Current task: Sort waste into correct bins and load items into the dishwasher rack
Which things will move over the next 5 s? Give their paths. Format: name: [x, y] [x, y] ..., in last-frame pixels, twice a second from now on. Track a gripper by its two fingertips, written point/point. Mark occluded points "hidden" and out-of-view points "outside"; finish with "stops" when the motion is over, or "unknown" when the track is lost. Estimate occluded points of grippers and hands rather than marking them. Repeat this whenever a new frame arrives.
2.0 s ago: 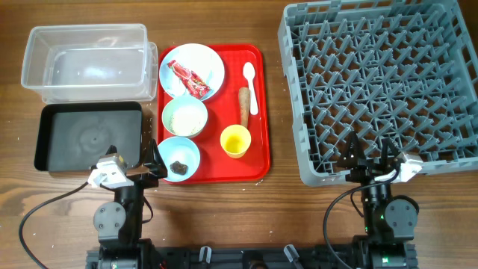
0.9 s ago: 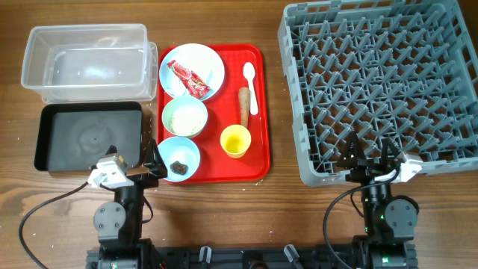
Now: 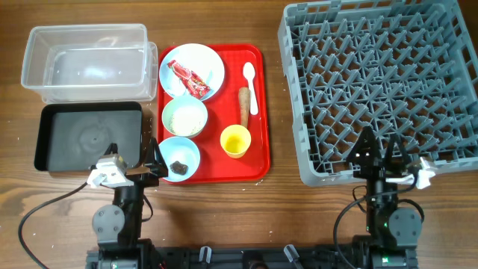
red candy wrapper: [190, 79] [190, 79] [190, 80] [191, 81] [166, 60] [132, 61] [96, 70] [72, 76] stops
white paper napkin: [190, 71] [190, 71] [189, 72] [188, 74] [176, 50] [147, 47] [113, 52] [90, 55] stops
green bowl: [184, 117] [184, 117] [184, 117] [184, 117] [184, 117] [184, 117] [184, 117] [184, 117] [185, 117] [169, 113] [125, 106]
white rice: [186, 120] [186, 120] [186, 120] [186, 120] [186, 120] [186, 120] [186, 120] [186, 120] [186, 121] [168, 119] [121, 118]
robot's left gripper: [115, 142]/[153, 137] [113, 92]/[155, 90] [171, 46]/[206, 48] [180, 72]/[209, 74] [190, 55]/[190, 55] [70, 37]/[89, 30] [122, 18]/[163, 15] [192, 111]/[213, 110] [206, 120]/[215, 119] [213, 99]/[213, 99] [120, 97]/[120, 97]
robot's right gripper: [369, 126]/[395, 134] [364, 88]/[405, 92] [340, 67]/[375, 80] [338, 71]/[372, 85] [338, 70]/[372, 84] [338, 70]/[372, 84] [338, 68]/[373, 82] [337, 74]/[371, 89] stops

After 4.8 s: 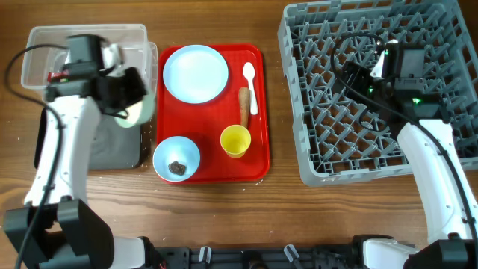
green bowl: [134, 107] [105, 105] [94, 102] [146, 92] [177, 111] [180, 117] stops
white rice: [129, 113] [106, 127] [98, 134] stops
light blue bowl: [176, 159] [176, 159] [176, 159] [176, 159] [176, 159] [180, 156] [184, 152] [142, 133] [112, 113] [115, 109] [148, 124]
brown food scrap: [177, 168] [177, 168] [177, 168] [177, 168] [177, 168] [180, 165] [183, 160] [141, 140] [110, 126] [107, 131] hidden
robot's left gripper: [144, 90]/[144, 90] [91, 94]/[91, 94] [76, 92]/[76, 92] [101, 85]/[101, 85] [207, 112]/[207, 112] [185, 129]/[202, 126] [198, 155]/[198, 155] [177, 113]/[177, 113] [113, 103]/[113, 103] [82, 96]/[82, 96] [167, 110]/[167, 110]

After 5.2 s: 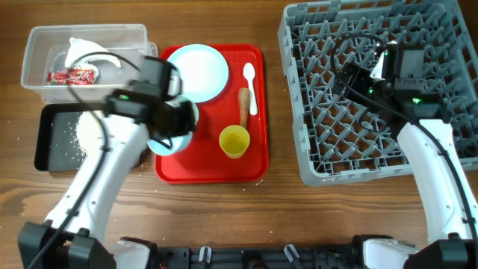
light blue bowl: [169, 134] [184, 152] [188, 157] stops
yellow cup: [235, 141] [235, 141] [236, 141] [237, 141] [234, 127] [227, 94] [227, 92] [232, 94] [230, 93] stops
robot's left gripper: [189, 125]/[189, 125] [201, 148]/[205, 147] [203, 128]/[225, 126] [214, 132]/[233, 133] [229, 132]/[229, 132] [219, 94]/[219, 94] [220, 94]/[220, 94] [231, 98]/[231, 98] [224, 94]/[224, 94] stops
robot's right gripper: [337, 77]/[372, 91] [337, 76]/[372, 90] [337, 77]/[372, 91] [337, 77]/[372, 91] [336, 76]/[370, 91] [262, 81]/[273, 64] [234, 107]/[233, 82] [229, 107]/[228, 84] [228, 103]/[229, 82] [228, 104]/[228, 82] [226, 105]/[226, 85]

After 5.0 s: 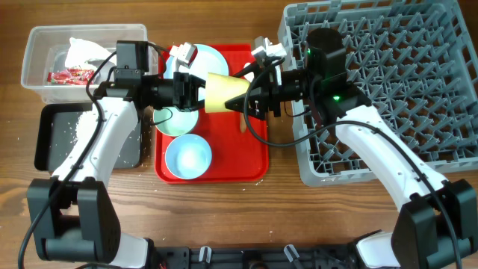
light blue bowl: [188, 157] [188, 157] [188, 157] [188, 157] [188, 157] [188, 157] [188, 157] [188, 156] [189, 154] [193, 154] [245, 93]
yellow cup: [226, 93] [261, 76] [312, 93] [334, 129] [325, 139] [325, 139] hidden [325, 139] stops
robot's left gripper: [225, 95]/[225, 93] [218, 91]/[218, 89] [202, 91]/[206, 89] [192, 97]/[197, 94] [190, 99]/[198, 96] [161, 78]/[176, 75] [106, 97]/[123, 85] [104, 101]/[123, 87] [103, 104]/[125, 88] [102, 106]/[126, 87] [99, 108]/[130, 84]
robot's right gripper: [226, 105]/[226, 85] [262, 85]/[265, 72] [307, 97]/[329, 96] [327, 127]/[352, 131] [313, 124]/[347, 129] [269, 86]/[303, 83] [200, 135]/[222, 127] [202, 143]/[212, 140] [206, 144]/[210, 143] [208, 145]/[209, 145] [260, 99]/[260, 99]

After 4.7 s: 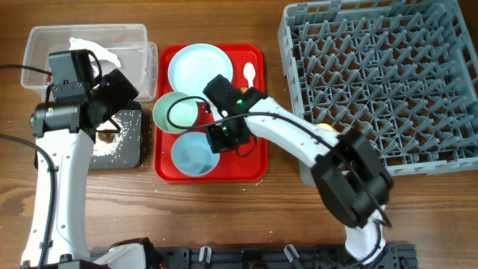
green bowl: [176, 113] [176, 113] [176, 113] [176, 113] [176, 113] [176, 113] [176, 113] [180, 114] [184, 115] [187, 115] hidden
light blue bowl: [195, 154] [279, 52] [315, 17] [320, 25] [308, 51] stops
robot's right gripper: [217, 149]/[217, 149] [317, 56]/[318, 56] outside [325, 21]/[329, 18] [298, 31]/[320, 13] [266, 34]/[297, 18] [202, 79]/[220, 78] [197, 111]/[208, 112] [202, 114]/[204, 115] [214, 109]/[214, 109] [357, 71]/[357, 71]

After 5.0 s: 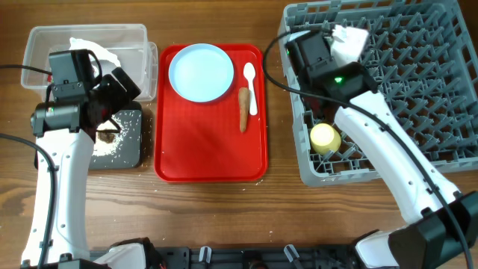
green bowl: hidden hidden [343, 75] [351, 72] [343, 77] [331, 86] [320, 97] hidden hidden [318, 106] [318, 106]
robot's right gripper: [357, 71]/[357, 71] [359, 60]/[359, 60] [352, 66]/[352, 66] [358, 64]/[358, 63] [335, 77]/[348, 62] [316, 84]/[329, 64] [302, 76]/[321, 51] [216, 73]/[246, 53] [215, 62]/[249, 60] [225, 76]/[236, 79] [229, 84]/[229, 84]

